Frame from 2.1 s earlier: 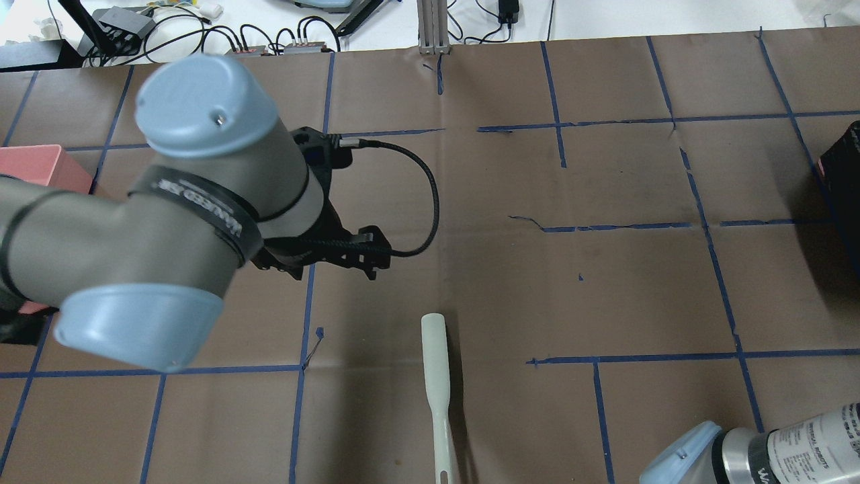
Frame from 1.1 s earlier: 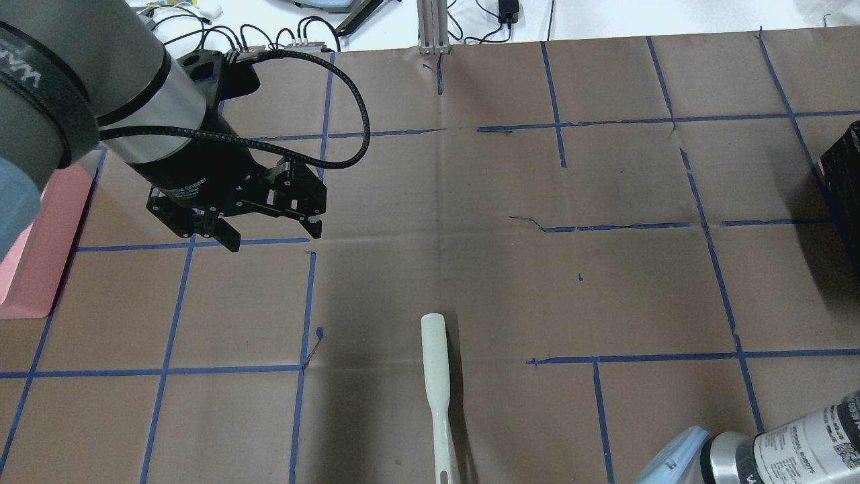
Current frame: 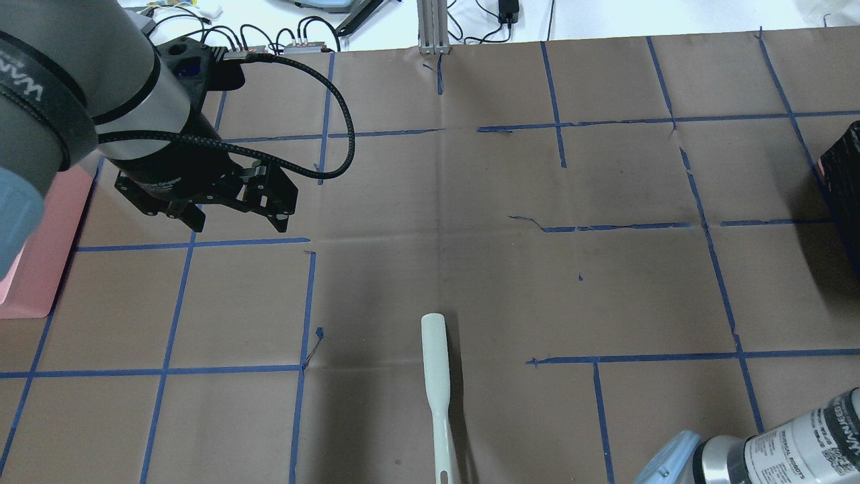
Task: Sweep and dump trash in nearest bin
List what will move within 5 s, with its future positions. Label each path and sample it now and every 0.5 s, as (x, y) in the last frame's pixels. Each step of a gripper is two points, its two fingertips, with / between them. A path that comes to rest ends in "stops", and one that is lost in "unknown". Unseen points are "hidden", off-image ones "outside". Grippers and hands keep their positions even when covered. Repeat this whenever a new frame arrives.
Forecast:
pale green dustpan: hidden hidden hidden hidden hidden hidden hidden hidden (843, 118) (751, 101) (660, 88)
robot's left gripper: (205, 225)/(281, 225) (193, 228)/(271, 229) (171, 231)/(249, 231) (173, 237)/(244, 237) (175, 231)/(245, 231) (164, 212)/(236, 212) (163, 204)/(235, 205) (163, 198)/(235, 199) (164, 196)/(235, 197) (167, 198)/(237, 199) (172, 197)/(241, 199)
robot's right gripper: outside outside outside outside outside outside outside outside outside (853, 124)/outside (714, 141)/(734, 129)

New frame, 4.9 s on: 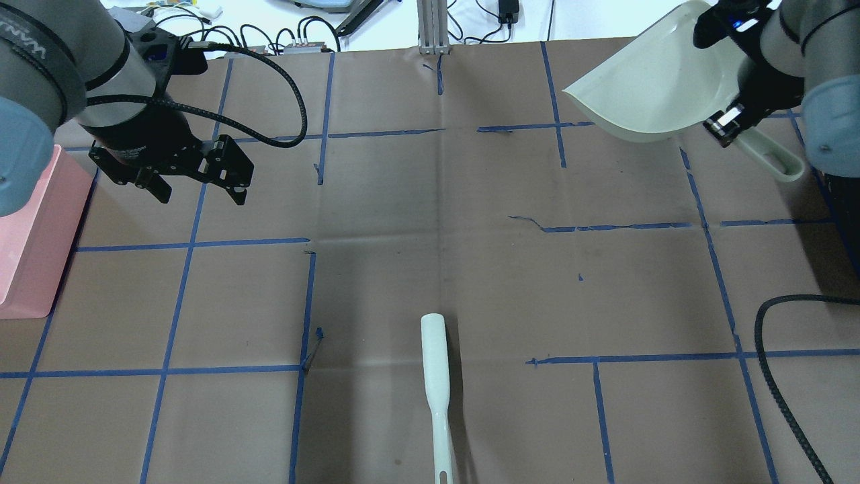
pale green dustpan: (671, 86) (587, 102) (503, 118) (447, 139) (436, 166) stops
robot's left gripper: (171, 197)/(240, 199) (178, 194)/(246, 199) (181, 194)/(249, 199) (183, 195)/(250, 200) (188, 196)/(255, 202) stops
robot's right gripper: (728, 139)/(748, 125) (619, 162)/(639, 153) (527, 169)/(547, 164) (453, 183)/(472, 181) (431, 208)/(449, 208) (430, 209)/(447, 209) (430, 205)/(446, 205) (430, 207)/(446, 206) (415, 201)/(460, 201) (420, 180)/(470, 180) (474, 162)/(531, 159)

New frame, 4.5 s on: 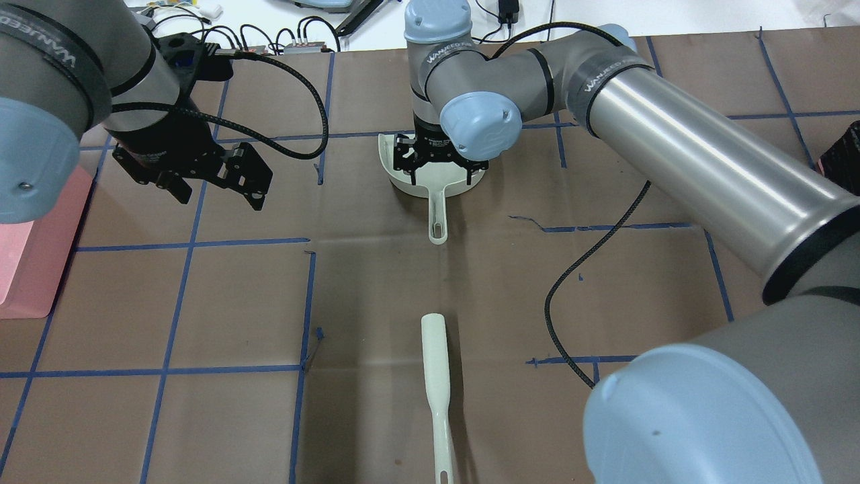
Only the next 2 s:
robot's right gripper: (421, 179)/(472, 179) (478, 161)/(536, 158) (553, 159)/(617, 154) (604, 169)/(676, 163) (608, 165)/(681, 159)

